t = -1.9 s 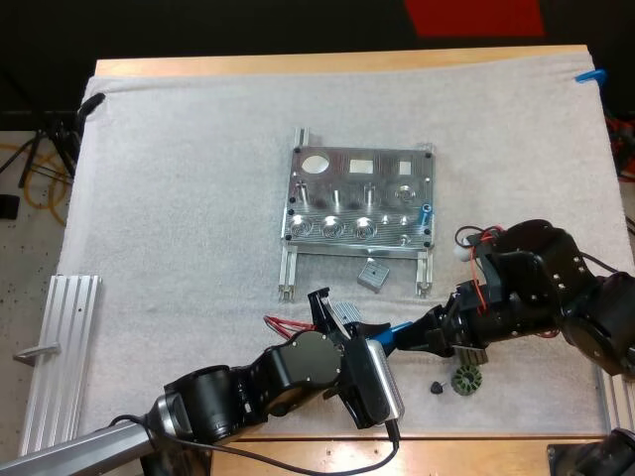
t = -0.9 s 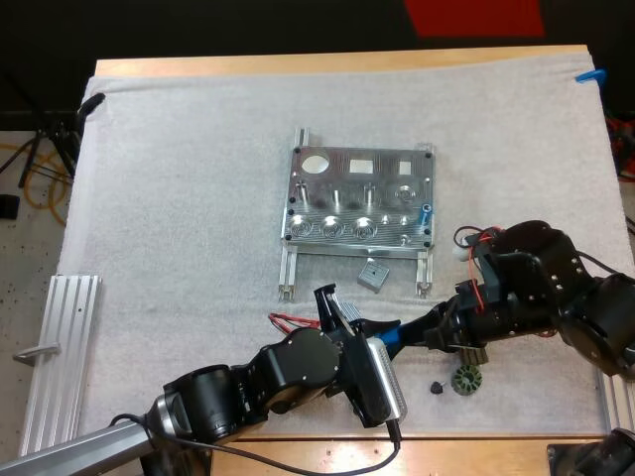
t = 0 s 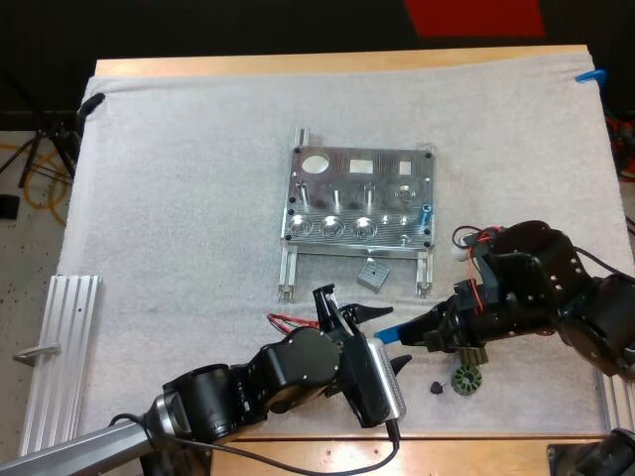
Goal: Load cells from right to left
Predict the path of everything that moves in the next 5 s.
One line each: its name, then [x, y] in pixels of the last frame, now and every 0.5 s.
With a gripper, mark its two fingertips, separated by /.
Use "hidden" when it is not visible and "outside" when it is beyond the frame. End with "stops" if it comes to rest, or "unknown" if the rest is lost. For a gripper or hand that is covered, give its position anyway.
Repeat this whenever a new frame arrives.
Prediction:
blue cylindrical battery cell: [400, 331] [409, 328] [418, 320] [433, 282] [435, 255] hidden hidden hidden hidden hidden hidden
robot's left gripper: [398, 315]/[421, 360] [358, 315]/[384, 358] [296, 319]/[331, 353] [277, 321]/[315, 351] [264, 328]/[301, 359] [264, 328]/[301, 359] [264, 327]/[301, 359] [257, 321]/[296, 350] stops
robot's right gripper: [402, 334]/[409, 323] [410, 332]/[417, 320] [419, 324]/[427, 312] [445, 294]/[453, 279] [428, 252]/[435, 237] [417, 215]/[422, 200] [409, 218]/[413, 203] [403, 213]/[406, 198] [399, 211]/[401, 196] [400, 216]/[402, 202] [402, 219]/[404, 205]

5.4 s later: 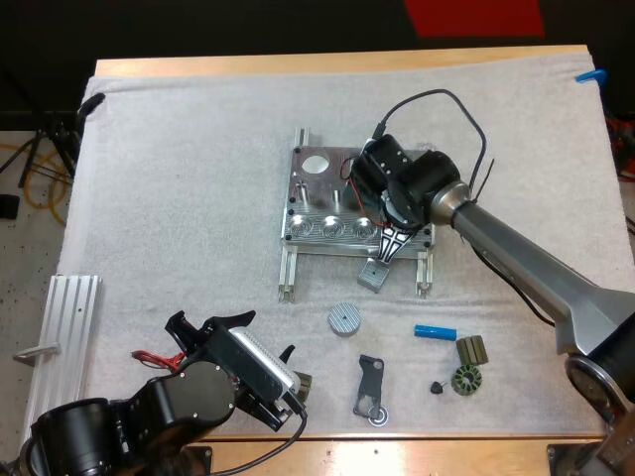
robot's right gripper: [403, 218]/[405, 204] [401, 220]/[403, 206] [403, 219]/[405, 205] [404, 217]/[406, 204] [404, 217]/[407, 203] [403, 224]/[409, 199] [399, 205]/[407, 179] [398, 204]/[406, 177] [410, 202]/[424, 176] [442, 238]/[461, 212] [473, 280]/[496, 256]

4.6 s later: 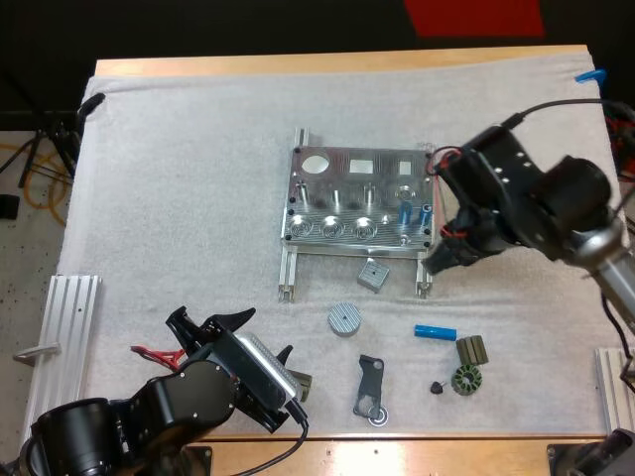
robot's left gripper: [256, 318]/[294, 349] [256, 316]/[293, 351] [288, 323]/[315, 368] [363, 334]/[373, 381] [403, 311]/[405, 356] [438, 317]/[434, 359] [446, 315]/[442, 354] [449, 314]/[443, 351] [453, 311]/[448, 344] [446, 321]/[443, 334] [444, 309]/[444, 323]
robot's right gripper: [450, 241]/[470, 215] [480, 293]/[503, 270] [510, 333]/[536, 313] [532, 352]/[560, 333] [531, 355]/[558, 336] [532, 357]/[560, 340] [532, 358]/[561, 341] [533, 359]/[561, 342] [530, 362]/[558, 346] stops

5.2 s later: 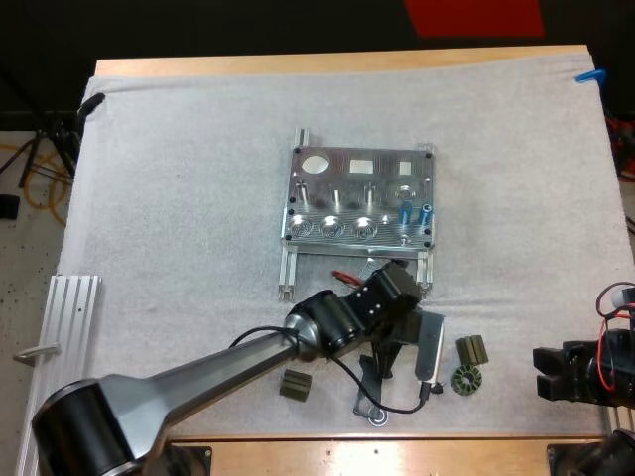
blue cylindrical battery cell: hidden hidden [390, 299] [390, 301] [391, 305] [391, 306] [391, 306] [391, 306] [399, 306] [410, 288] [420, 256]
robot's left gripper: [434, 309]/[435, 324] [419, 294]/[422, 310] [396, 293]/[401, 310] [391, 296]/[396, 315] [392, 298]/[397, 316] [392, 298]/[397, 316] [392, 298]/[397, 316] [390, 293]/[397, 319] [364, 286]/[381, 330] [312, 276]/[343, 313] [284, 301]/[318, 330]
robot's right gripper: [533, 359]/[561, 342] [522, 343]/[554, 323] [494, 337]/[521, 316] [441, 338]/[460, 320] [409, 313]/[427, 297] [397, 309]/[414, 293] [401, 305]/[409, 298] [401, 306]/[409, 297] [409, 309]/[416, 299] [430, 299]/[439, 287] [431, 253]/[441, 239]

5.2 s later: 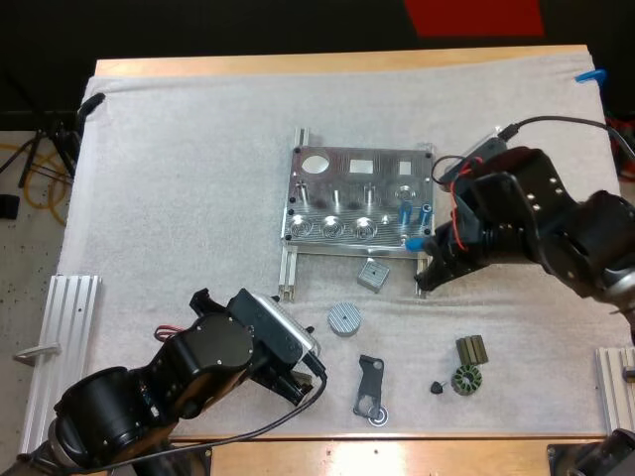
blue cylindrical battery cell: [424, 244] [418, 227] hidden hidden hidden hidden hidden hidden hidden hidden hidden
robot's left gripper: [281, 305]/[316, 330] [280, 306]/[316, 330] [269, 314]/[305, 338] [264, 319]/[300, 342] stops
robot's right gripper: [425, 244]/[434, 230] [420, 228]/[427, 214] [401, 215]/[406, 199] [388, 212]/[392, 197] [380, 217]/[384, 203] [384, 211]/[387, 196] [384, 214]/[386, 200] [382, 216]/[384, 203] [387, 214]/[389, 201] [388, 220]/[390, 206] [394, 222]/[396, 208]

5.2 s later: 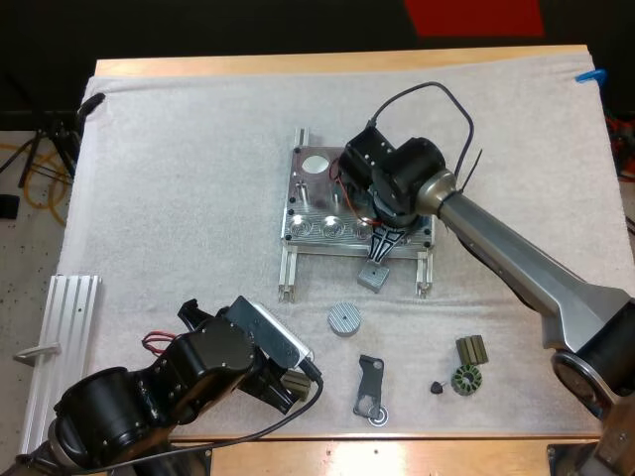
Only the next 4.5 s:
robot's right gripper: [395, 221]/[397, 207] [391, 208]/[394, 194] [393, 213]/[395, 199] [394, 221]/[395, 207] [393, 218]/[394, 204] [401, 226]/[403, 212] [400, 224]/[402, 210] [390, 212]/[392, 198] [397, 216]/[398, 202] [398, 218]/[400, 205]

